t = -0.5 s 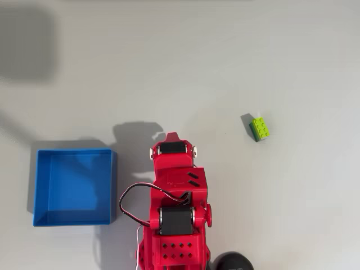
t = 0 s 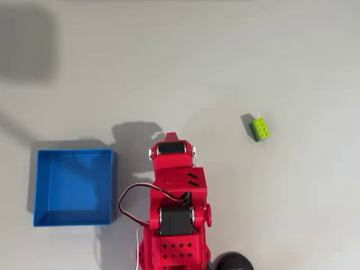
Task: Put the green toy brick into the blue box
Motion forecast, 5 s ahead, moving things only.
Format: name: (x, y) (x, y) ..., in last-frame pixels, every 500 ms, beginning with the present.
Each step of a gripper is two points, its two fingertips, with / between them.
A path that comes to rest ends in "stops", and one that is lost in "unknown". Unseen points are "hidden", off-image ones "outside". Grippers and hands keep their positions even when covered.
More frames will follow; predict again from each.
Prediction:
red robot gripper: (171, 133)/(171, 138) (170, 133)/(170, 138) (170, 132)/(170, 138) (178, 128)/(178, 134) (217, 121)/(206, 150) (249, 121)/(237, 144) (262, 121)/(249, 140) (262, 123)/(252, 137) (246, 122)/(240, 133) (206, 117)/(204, 129) (167, 112)/(167, 124)

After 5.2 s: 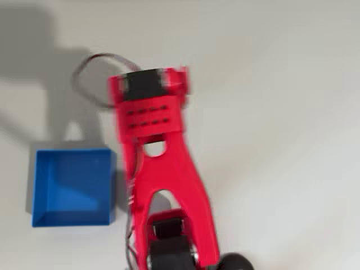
red robot gripper: (151, 110)/(153, 123) (108, 140)/(115, 150) (65, 170)/(76, 177) (54, 174)/(73, 185) (82, 149)/(98, 164) (130, 107)/(137, 127) (164, 103)/(165, 114) (171, 129)/(171, 135) stops

